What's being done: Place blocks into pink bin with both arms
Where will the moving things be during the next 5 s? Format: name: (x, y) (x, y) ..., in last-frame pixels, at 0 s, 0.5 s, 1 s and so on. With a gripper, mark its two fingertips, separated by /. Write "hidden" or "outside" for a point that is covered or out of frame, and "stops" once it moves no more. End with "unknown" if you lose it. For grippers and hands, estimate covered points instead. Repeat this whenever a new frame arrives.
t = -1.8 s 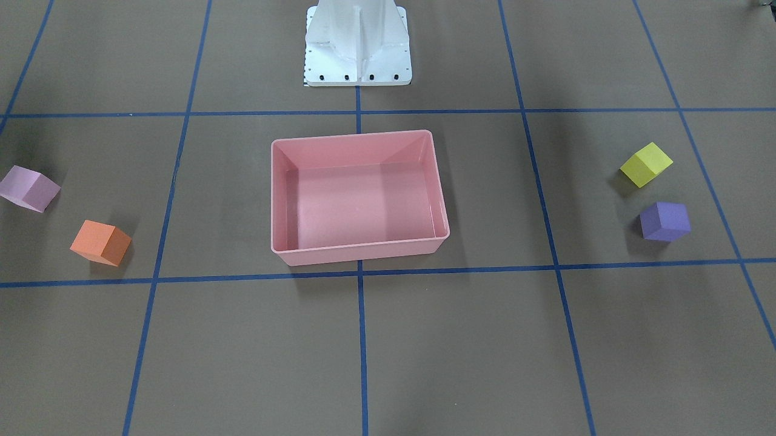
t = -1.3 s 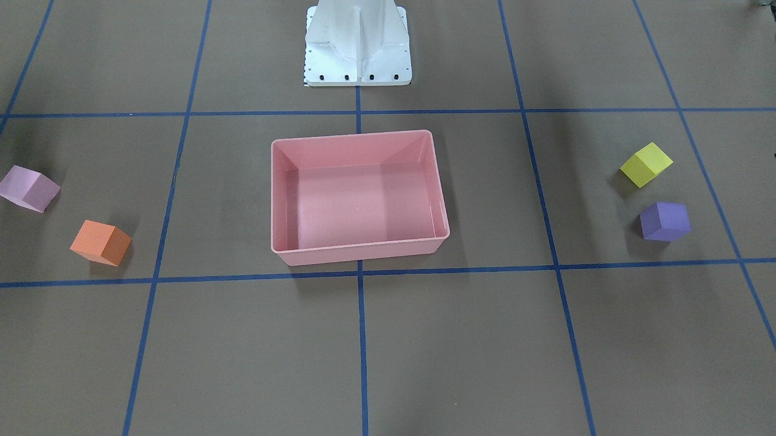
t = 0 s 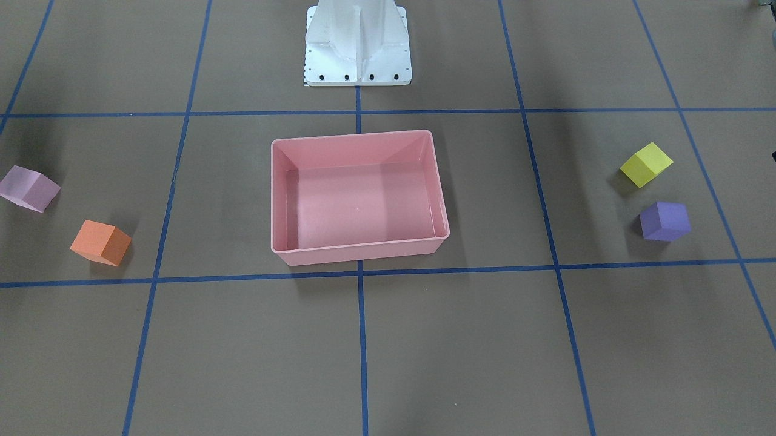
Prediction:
light pink block: (29, 189) (29, 189) (33, 191) (38, 194) (44, 197) (72, 204) (120, 215) (195, 204) (276, 188) (295, 189) (305, 193)
yellow block: (646, 165) (646, 165) (646, 165) (646, 165) (646, 165) (646, 165) (646, 165) (646, 165) (646, 165) (578, 170) (498, 177)
robot's left gripper: outside/(767, 165) outside/(748, 172) outside/(748, 173) outside/(747, 174) (744, 184)/(704, 182) (703, 176)/(667, 181) (679, 162)/(647, 172) (671, 156)/(640, 167) (658, 159)/(634, 167) (612, 167)/(595, 173) (517, 171)/(498, 180)
robot's right gripper: outside (14, 192)/outside (34, 189)/outside (46, 189)/(5, 180) (50, 193)/(23, 186) (77, 208)/(54, 203) (133, 215)/(106, 208) (230, 191)/(204, 184) (297, 180)/(272, 175) (325, 184)/(302, 179) (332, 184)/(291, 177)

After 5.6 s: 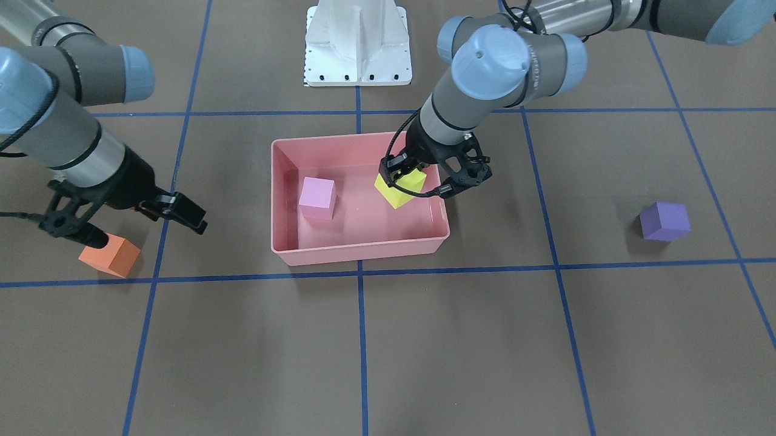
yellow block: (400, 185) (389, 190) (378, 195) (376, 199) stops
robot's left gripper: (413, 173)/(390, 182) (390, 183)/(368, 192) (386, 184)/(364, 193) (389, 183)/(361, 194) (394, 181)/(357, 196) (392, 179)/(354, 195) (396, 173)/(354, 186) (444, 176)/(401, 188) (463, 178)/(420, 190) (464, 178)/(421, 190) (476, 185)/(433, 196)
robot's right gripper: (208, 229)/(167, 217) (145, 263)/(103, 247) (133, 270)/(92, 252) (124, 266)/(83, 248) (121, 264)/(83, 247) (118, 262)/(92, 250) (121, 258)/(96, 247) (123, 252)/(119, 250) (117, 250)/(97, 240) (126, 251)/(85, 230) (141, 255)/(104, 235)

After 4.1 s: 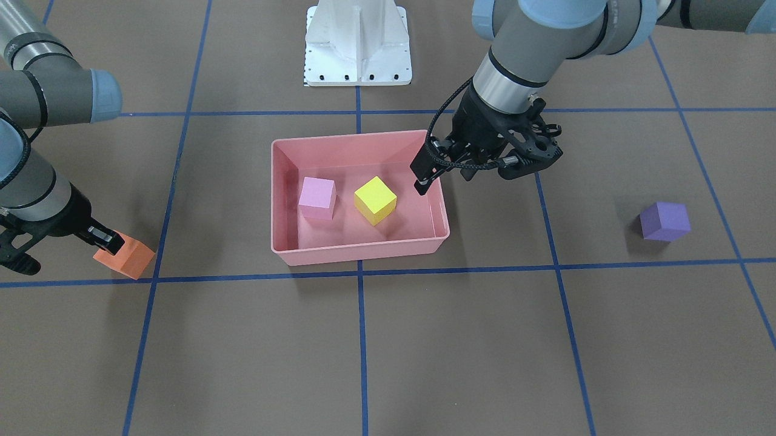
orange block: (125, 256) (125, 256) (125, 256) (142, 253) (177, 247) (223, 231) (304, 180) (342, 154) (345, 149) (345, 153) (345, 159)
purple block: (664, 222) (664, 222) (664, 222) (664, 222) (664, 222) (664, 222) (664, 222) (664, 222) (664, 222) (656, 223) (646, 225)
robot's left gripper: (463, 178)/(421, 190) (464, 178)/(421, 190) (483, 188)/(439, 198) (583, 207)/(536, 214) (700, 207)/(647, 202) (742, 213)/(693, 203) (744, 214)/(698, 205) (737, 213)/(693, 206) (699, 209)/(658, 205) (675, 214)/(635, 210) (672, 219)/(635, 214)
robot's right gripper: (117, 250)/(93, 238) (127, 252)/(87, 231) (142, 254)/(105, 234) (144, 256)/(109, 237) (171, 255)/(146, 242) (247, 228)/(218, 216) (340, 170)/(312, 161) (363, 150)/(337, 142) (363, 146)/(337, 138) (366, 147)/(327, 136) (361, 151)/(321, 139)

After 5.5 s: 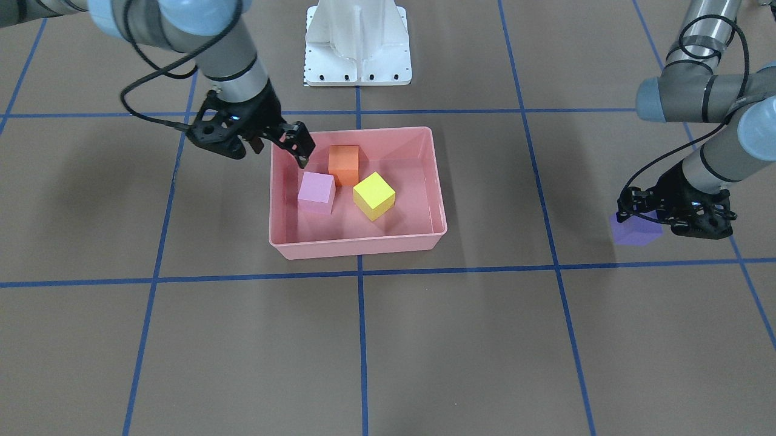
purple block: (637, 226) (534, 183) (474, 165) (419, 150) (412, 155) (408, 162) stops
robot's left gripper: (646, 222)/(619, 218) (532, 170)/(505, 171) (435, 134)/(408, 136) (425, 141)/(398, 143) (422, 151)/(396, 154) (423, 150)/(387, 154) (441, 142)/(398, 144) (590, 158)/(542, 153) (753, 180)/(703, 169) outside/(769, 175) outside
robot's right gripper: (306, 166)/(265, 152) (197, 193)/(151, 183) (145, 206)/(95, 198) (141, 214)/(92, 206) (141, 219)/(93, 211) (141, 220)/(93, 212) (128, 224)/(79, 215) (37, 225)/outside outside outside outside

